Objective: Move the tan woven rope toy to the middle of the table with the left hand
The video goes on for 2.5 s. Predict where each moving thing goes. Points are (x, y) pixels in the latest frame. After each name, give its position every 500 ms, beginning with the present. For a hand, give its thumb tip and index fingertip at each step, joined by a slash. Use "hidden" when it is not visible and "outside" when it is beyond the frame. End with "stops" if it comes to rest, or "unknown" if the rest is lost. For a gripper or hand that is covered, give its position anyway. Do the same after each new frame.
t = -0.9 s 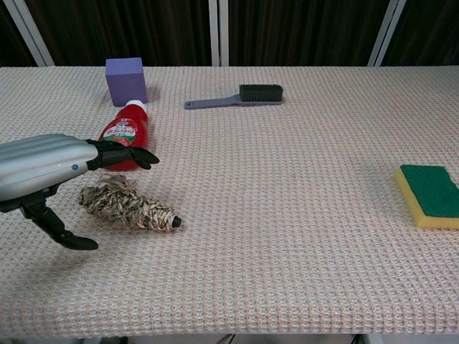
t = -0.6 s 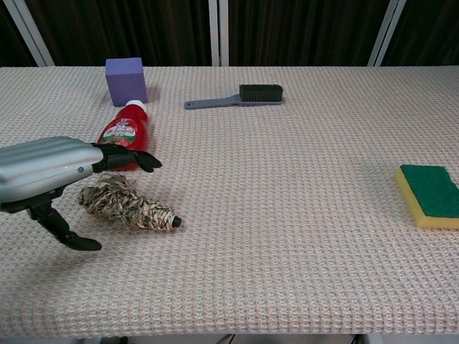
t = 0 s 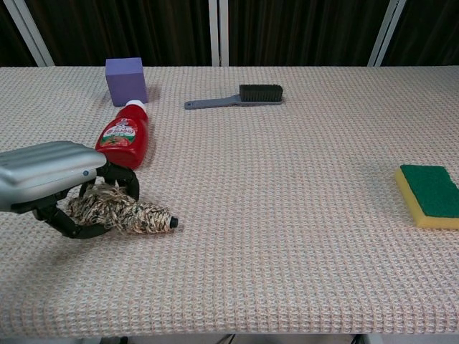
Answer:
tan woven rope toy: (120, 212) (122, 186) (211, 95) (259, 112) (268, 130) (268, 130)
left robot hand: (109, 228)/(135, 200) (113, 204)/(136, 171) (204, 110)/(221, 79) (259, 125)/(266, 98) (244, 120)/(262, 53) outside

